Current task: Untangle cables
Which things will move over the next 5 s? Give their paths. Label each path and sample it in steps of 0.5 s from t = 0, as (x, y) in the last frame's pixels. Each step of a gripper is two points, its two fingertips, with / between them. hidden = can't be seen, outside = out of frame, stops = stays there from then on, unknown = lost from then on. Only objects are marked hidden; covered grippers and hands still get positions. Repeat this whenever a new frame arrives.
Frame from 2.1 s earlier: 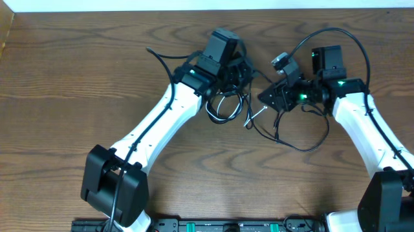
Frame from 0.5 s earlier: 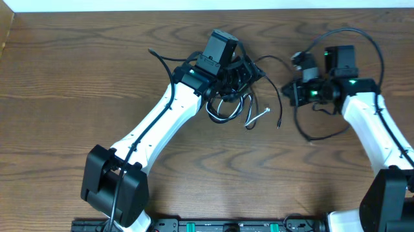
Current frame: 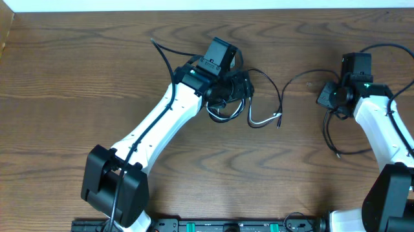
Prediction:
white cable: (237, 109) (238, 110) (231, 105) (196, 80) (173, 67) (179, 78) (189, 100) (197, 114) (197, 114) (197, 112) (204, 117)
long black cable: (309, 108) (309, 110) (306, 107) (290, 94) (276, 87) (284, 95) (296, 111) (302, 116) (302, 117) (304, 117) (312, 120)
black USB cable: (230, 106) (230, 107) (225, 104) (185, 81) (154, 73) (159, 85) (169, 105) (180, 116) (181, 116) (182, 115) (189, 120)
robot's left gripper: (233, 96)/(255, 91) (232, 102)/(258, 106) (240, 114)/(241, 115) (197, 67)/(199, 67) (162, 56)/(162, 56) (165, 76)/(166, 75) (179, 100)/(180, 100) (190, 116)/(191, 116) (191, 115)/(191, 116) (189, 107)/(193, 108) (175, 98)/(188, 99)
robot's right gripper: (329, 100)/(329, 100) (333, 100)/(333, 100) (333, 100)/(333, 100) (333, 100)/(333, 100) (337, 100)/(337, 100) (355, 107)/(355, 107) (369, 123)/(369, 123) (339, 106)/(361, 123) (324, 94)/(349, 108) (278, 91)/(302, 92) (267, 90)/(290, 90)

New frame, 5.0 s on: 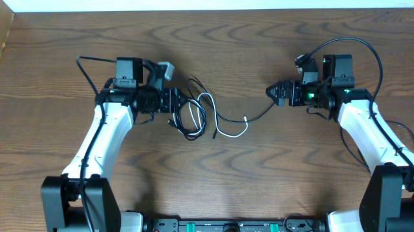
white cable: (204, 117) (204, 117) (204, 117) (204, 117) (204, 117) (203, 121) (197, 121) (193, 121) stops
black USB cable: (189, 120) (189, 120) (189, 120) (189, 120) (189, 120) (185, 122) (175, 115) (170, 111) stops
robot's left gripper: (175, 98)/(188, 99) (161, 94)/(186, 91) (168, 93)/(184, 90) (162, 103)/(175, 90) (178, 110)/(187, 94) (186, 106)/(187, 102) (178, 97)/(178, 97) stops
robot's right gripper: (267, 90)/(290, 90) (272, 88)/(296, 89) (273, 88)/(298, 89) (273, 88)/(298, 89) (273, 88)/(298, 89) (273, 88)/(298, 89) (273, 88)/(298, 89) (265, 82)/(286, 87) (231, 81)/(246, 84) (216, 82)/(226, 83) (193, 86)/(206, 86)

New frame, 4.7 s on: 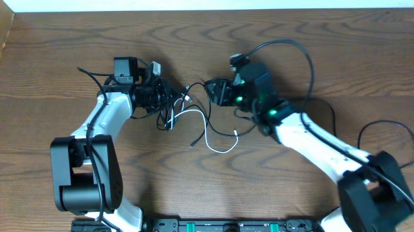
long black cable: (309, 125) (309, 125) (309, 125) (309, 125) (309, 125) (308, 126) (308, 126) (308, 125) (308, 124) (309, 123) (315, 119)
black USB cable: (170, 111) (170, 111) (170, 111) (169, 111) (168, 111) (168, 111) (168, 111) (168, 111) (167, 111) (169, 110) (173, 103)
robot's left gripper: (179, 95)/(180, 94) (179, 95)/(180, 94) (179, 95)/(180, 94) (176, 94)/(177, 93) (176, 94)/(177, 93) (176, 94)/(177, 93) (176, 94)/(177, 93) (176, 94)/(177, 93) (176, 94)/(177, 93) (175, 93)/(176, 93) (166, 93)/(166, 93)
robot's right gripper: (204, 84)/(215, 85) (190, 85)/(202, 86) (194, 88)/(196, 88) (204, 77)/(213, 81) (179, 92)/(190, 100) (187, 86)/(197, 93) (185, 85)/(194, 92) (184, 86)/(193, 91) (184, 86)/(185, 87) (186, 86)/(186, 86) (211, 78)/(211, 78)

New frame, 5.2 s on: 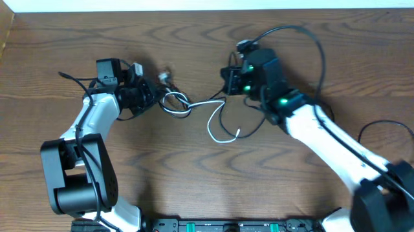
white cable: (194, 110) (179, 102) (181, 101) (210, 110) (210, 110) (211, 111) (213, 111) (216, 111) (229, 106) (239, 103) (240, 106)
long black cable: (318, 116) (321, 104) (321, 104) (325, 103) (325, 103) (325, 106) (325, 109) (326, 111) (330, 111) stops
black USB cable: (173, 100) (166, 97) (168, 100) (204, 115) (204, 115) (207, 116) (208, 118) (212, 118) (226, 114) (237, 112) (238, 114)
robot's left gripper: (161, 95)/(162, 94) (150, 100)/(150, 99) (137, 108)/(149, 94) (141, 109)/(155, 91) (174, 115)/(192, 102) (185, 115)/(208, 106) (185, 121)/(203, 115) (185, 125)/(193, 123) (202, 117)/(203, 116) (225, 111)/(226, 111) (231, 113)/(232, 113)
robot's right gripper: (225, 70)/(225, 70) (263, 66)/(263, 66) (284, 69)/(284, 69) (283, 71)/(283, 71) (280, 73)/(280, 73) (275, 81)/(275, 81) (273, 96)/(273, 96) (270, 100)/(270, 100) (270, 101)/(270, 101) (261, 103)/(264, 103) (246, 103)/(256, 101)

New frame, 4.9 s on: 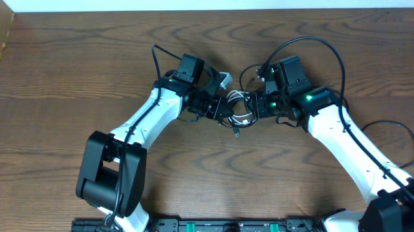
white cable: (240, 106) (239, 107) (239, 107) (239, 107) (238, 108) (238, 110) (241, 112) (249, 110) (258, 109) (266, 107) (272, 106)
long black cable: (332, 111) (331, 116) (330, 119) (330, 119) (330, 119) (327, 117) (326, 116) (333, 119) (340, 122) (346, 125) (349, 128)
black USB cable: (238, 113) (237, 114) (238, 115) (239, 115) (237, 117) (234, 117) (234, 118) (241, 117) (248, 117) (249, 116) (241, 114)
robot's left gripper: (233, 114)/(234, 114) (214, 111)/(224, 111) (212, 122)/(221, 119) (224, 118)/(225, 117) (222, 122)/(223, 121) (218, 122)/(219, 122) (217, 122)/(218, 122) (217, 123)/(218, 122) (217, 122)/(218, 122) (214, 122)/(215, 122) (166, 117)/(166, 116)
robot's right gripper: (248, 104)/(259, 102) (239, 107)/(249, 108) (237, 113)/(244, 114) (234, 114)/(241, 115) (229, 111)/(237, 112) (221, 109)/(229, 109) (226, 108)/(226, 108) (229, 94)/(229, 94) (252, 97)/(252, 97) (275, 101)/(275, 101) (289, 102)/(289, 102)

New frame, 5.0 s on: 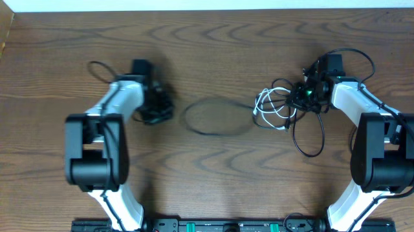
white cable: (272, 106) (278, 104) (280, 105) (279, 106) (279, 106) (265, 89) (252, 84) (257, 86) (246, 92) (247, 95) (247, 97)
long black cable: (349, 128) (353, 129) (354, 129) (353, 129) (353, 129) (347, 126) (339, 128) stops
black USB cable: (241, 114) (250, 115) (254, 116) (254, 116) (254, 116) (239, 109) (223, 121) (225, 129) stops
robot's left gripper: (166, 117)/(166, 116) (137, 121)/(141, 116) (149, 117)/(160, 107) (155, 106)/(168, 97) stops
robot's right gripper: (289, 102)/(289, 102) (282, 97)/(295, 104) (275, 88)/(294, 91) (255, 98)/(278, 97) (260, 103)/(260, 103) (242, 63)/(242, 63) (268, 50)/(268, 50) (292, 41)/(292, 41) (277, 70)/(277, 70) (241, 86)/(260, 79) (238, 105)/(246, 99)

